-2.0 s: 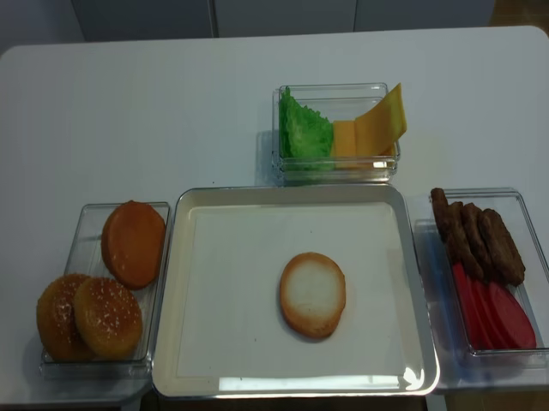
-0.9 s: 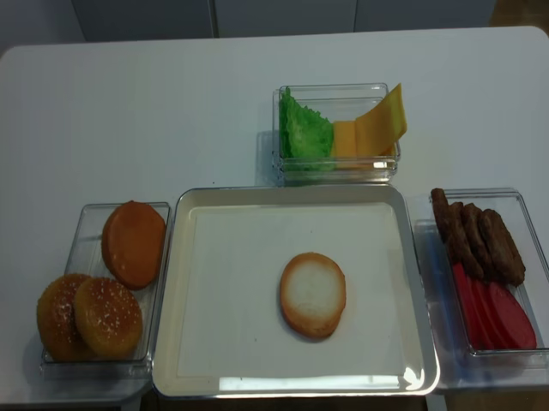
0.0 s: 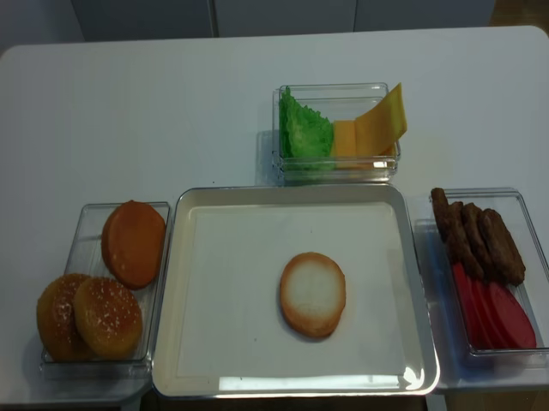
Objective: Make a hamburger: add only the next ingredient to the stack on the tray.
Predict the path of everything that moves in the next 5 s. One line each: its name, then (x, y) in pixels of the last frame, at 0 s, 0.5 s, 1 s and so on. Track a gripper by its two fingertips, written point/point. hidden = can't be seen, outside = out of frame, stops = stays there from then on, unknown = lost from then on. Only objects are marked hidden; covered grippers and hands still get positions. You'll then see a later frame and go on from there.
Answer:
green lettuce leaf: (293, 126) (293, 126) (293, 126) (293, 126) (293, 126) (293, 126) (293, 124) (293, 112) (301, 97) (323, 115) (344, 178)
black robot gripper: outside (463, 163)/(468, 168) (371, 50)/(377, 53) (289, 81)/(304, 83) (277, 107)/(298, 108) (283, 108)/(292, 109) (284, 105)/(291, 106) (286, 91)/(292, 92) (296, 71)/(301, 72) (320, 85)/(324, 88) (340, 149)/(345, 154)

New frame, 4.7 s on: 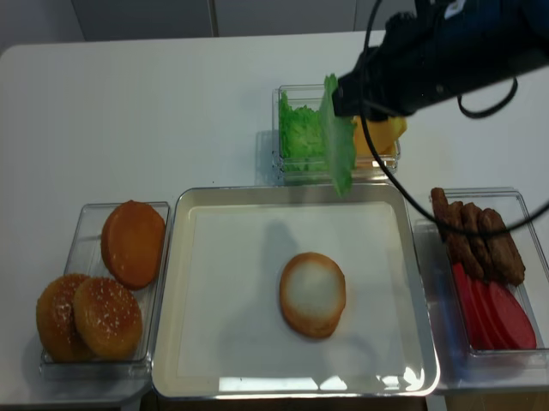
green lettuce leaf: (337, 135) (350, 211) (351, 246) (342, 251) (335, 258) (331, 260) (328, 268) (325, 279) stops
black robot gripper: (334, 104)/(338, 109) (346, 184)/(350, 189) (346, 222)/(351, 228) (337, 230)/(341, 236) (327, 240)/(331, 245) (321, 243)/(325, 248) (317, 246)/(331, 251) (314, 251)/(343, 254) (386, 224)/(418, 234) (457, 234)/(487, 250) (485, 320)/(514, 342)

